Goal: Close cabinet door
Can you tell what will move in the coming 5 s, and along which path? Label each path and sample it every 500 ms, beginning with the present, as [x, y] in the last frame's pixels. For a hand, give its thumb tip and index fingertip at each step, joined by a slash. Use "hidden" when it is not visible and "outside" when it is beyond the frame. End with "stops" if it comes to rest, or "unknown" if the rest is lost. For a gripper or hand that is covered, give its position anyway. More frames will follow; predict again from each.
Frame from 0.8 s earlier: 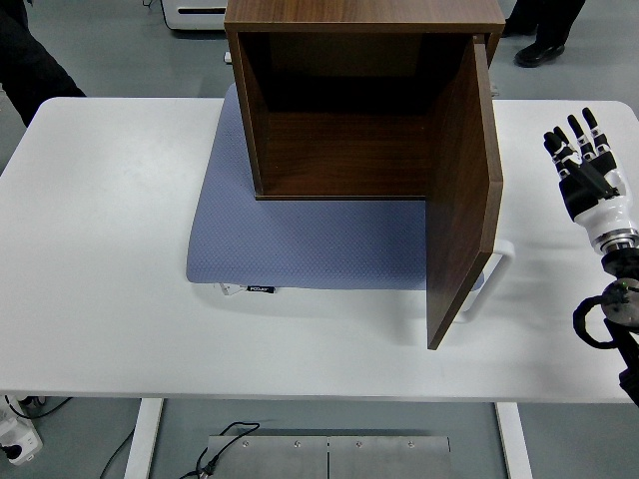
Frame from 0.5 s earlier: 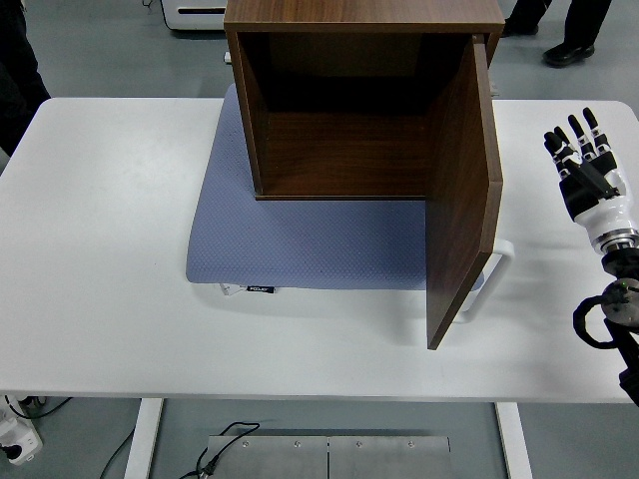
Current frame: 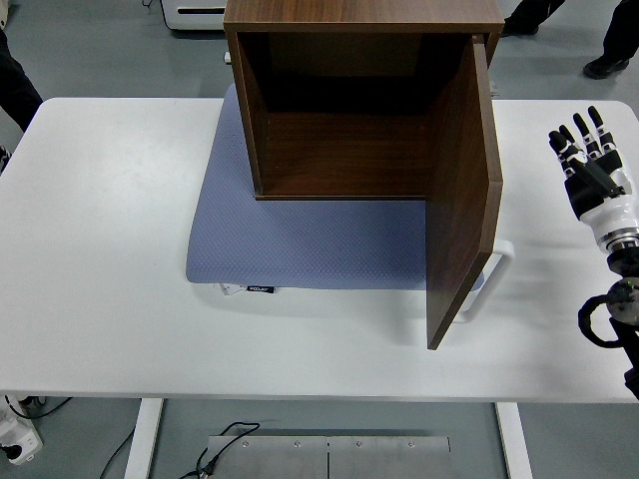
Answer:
wooden cabinet door with white handle: [463, 190] [463, 190] [463, 190] [463, 190] [463, 190] [463, 190] [463, 190] [463, 190] [463, 190] [457, 189] [423, 184]
black and white five-fingered robot hand: [552, 133]/[591, 107] [565, 128]/[604, 101] [596, 117]/[627, 92] outside outside outside [637, 259]/[637, 163] [590, 290]/[586, 192] [529, 311]/[520, 210] [489, 310]/[479, 207] [452, 310]/[433, 199]

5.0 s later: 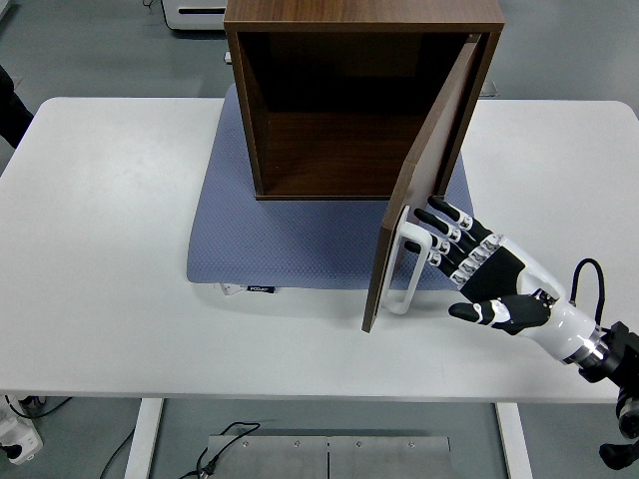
wooden cabinet door with white handle: [420, 184] [396, 170] [376, 154] [364, 138] [361, 126] [361, 113] stops
black and white five-fingered robot hand: [449, 310]/[429, 199] [413, 289]/[398, 186] [380, 259]/[373, 165] [346, 236]/[342, 146] [323, 207]/[326, 123] [315, 173]/[327, 98] [317, 144]/[328, 79] [320, 185]/[323, 105] [394, 196]/[399, 113] [492, 158]/[519, 101] [525, 123]/[564, 87]

